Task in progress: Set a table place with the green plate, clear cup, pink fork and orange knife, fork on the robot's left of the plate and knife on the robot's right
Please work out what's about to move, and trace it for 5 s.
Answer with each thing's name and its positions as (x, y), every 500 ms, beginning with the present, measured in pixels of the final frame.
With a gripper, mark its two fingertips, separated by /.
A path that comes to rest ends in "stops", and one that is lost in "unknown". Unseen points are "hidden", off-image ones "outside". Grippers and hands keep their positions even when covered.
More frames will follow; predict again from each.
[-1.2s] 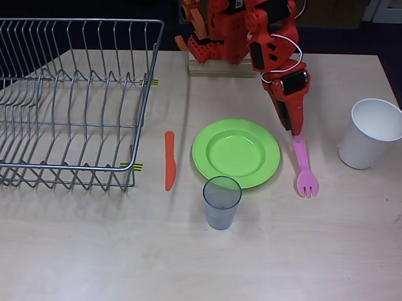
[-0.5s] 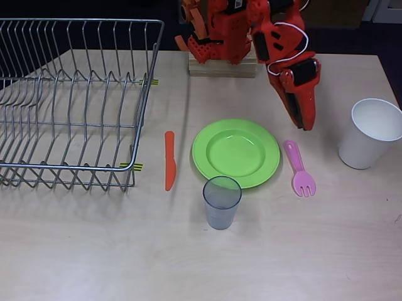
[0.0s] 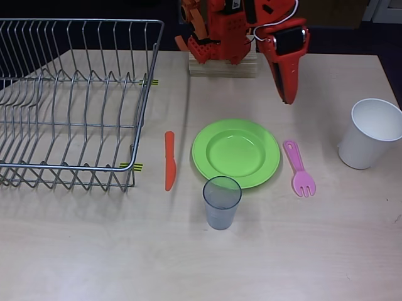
gripper: (288, 102)/(288, 102) (221, 105)/(221, 105) (207, 107)/(207, 107) (218, 104)/(218, 104) stops

